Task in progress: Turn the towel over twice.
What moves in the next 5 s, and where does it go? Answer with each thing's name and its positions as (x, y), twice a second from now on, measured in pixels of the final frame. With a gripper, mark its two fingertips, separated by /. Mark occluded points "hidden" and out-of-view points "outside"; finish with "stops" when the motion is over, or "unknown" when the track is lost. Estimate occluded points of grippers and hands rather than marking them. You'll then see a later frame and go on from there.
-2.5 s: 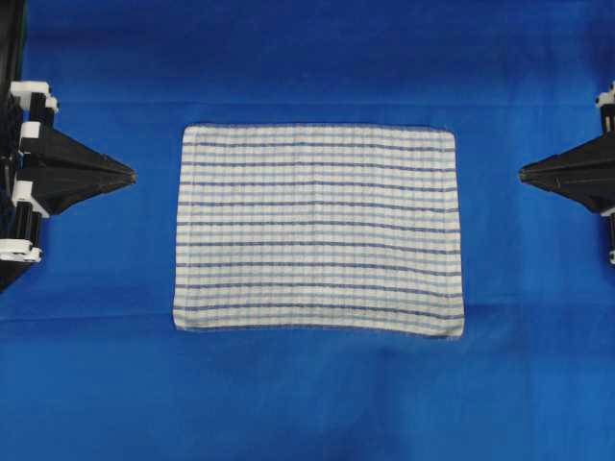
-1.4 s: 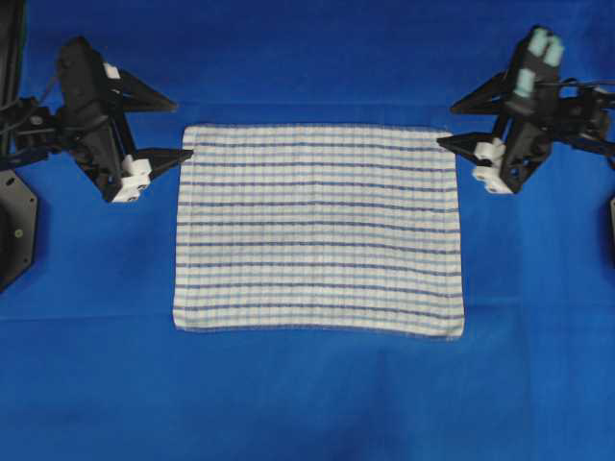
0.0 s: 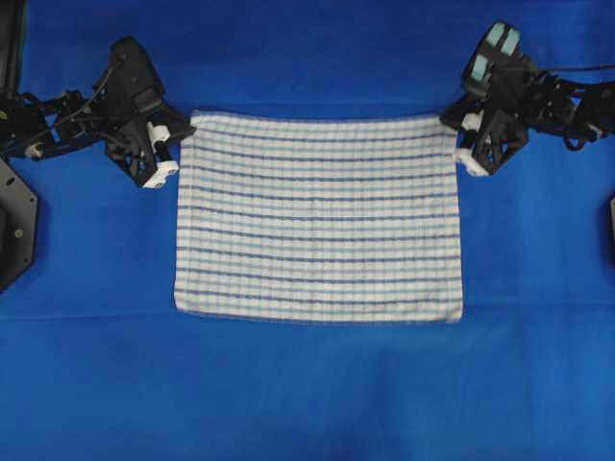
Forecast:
blue-striped white towel: (318, 219) (313, 134) (312, 107) (312, 116) (313, 126) (311, 148) (309, 174) (307, 201) (308, 213) (309, 219) (309, 219)
robot's left gripper: (193, 117)/(195, 121) (190, 31)/(192, 35) outside outside (168, 107)/(169, 113) (165, 227)/(165, 233) (160, 285)/(159, 290) (165, 291)/(163, 296) (176, 267)/(158, 323) (172, 260)/(152, 318) (133, 188)/(118, 255)
robot's right gripper: (440, 126)/(449, 110) (447, 44)/(459, 28) outside outside (467, 112)/(473, 88) (474, 238)/(477, 217) (459, 295)/(461, 274) (448, 301)/(449, 280) (444, 320)/(449, 261) (434, 295)/(433, 231) (450, 216)/(451, 144)

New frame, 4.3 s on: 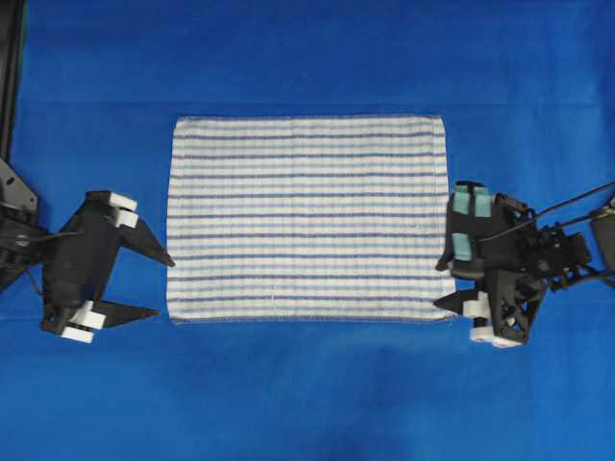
blue-striped white towel: (309, 219) (309, 219) (309, 219) (309, 219) (309, 219) (309, 219) (309, 216) (309, 205) (316, 125) (315, 34) (309, 29)
robot's left gripper: (178, 268)/(159, 322) (150, 217)/(133, 281) (134, 185)/(121, 251) (154, 140)/(156, 199) (170, 114)/(184, 162) (181, 102)/(198, 145) (185, 115)/(192, 132) (194, 103)/(196, 109) (190, 24)/(194, 31) outside outside
robot's right gripper: (437, 316)/(439, 257) (439, 246)/(437, 176) (454, 212)/(455, 140) (435, 162)/(450, 102) (424, 142)/(446, 95) (424, 143)/(446, 100) (422, 131)/(431, 114) (432, 122)/(441, 105) (454, 37)/(467, 19) outside (480, 15)/outside

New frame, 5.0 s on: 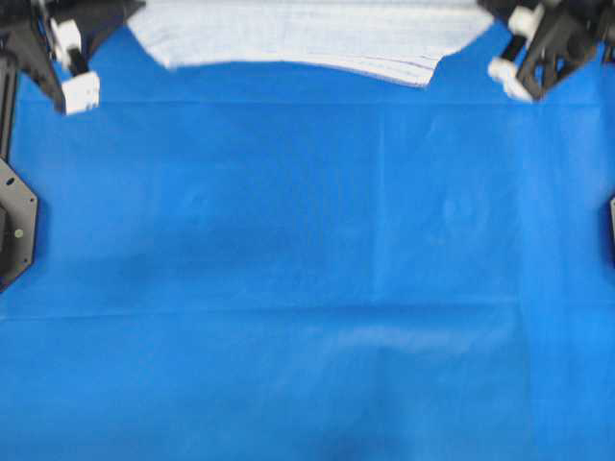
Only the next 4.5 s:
blue-striped white towel: (309, 27) (308, 102) (307, 157) (306, 173) (305, 189) (306, 198) (307, 204) stops
robot's left gripper: outside (151, 113)/(153, 120) (155, 206)/(155, 214) (161, 251)/(160, 258) (169, 260)/(168, 267) (181, 237)/(172, 295) (177, 226)/(165, 289) (128, 161)/(117, 235) (119, 146)/(112, 219) (84, 140)/(78, 213)
robot's right gripper: (480, 11)/outside (468, 145)/(479, 120) (453, 241)/(461, 219) (444, 287)/(451, 265) (442, 289)/(449, 268) (433, 298)/(450, 245) (425, 268)/(440, 208) (447, 204)/(463, 133) (467, 193)/(481, 118) (527, 171)/(542, 103)

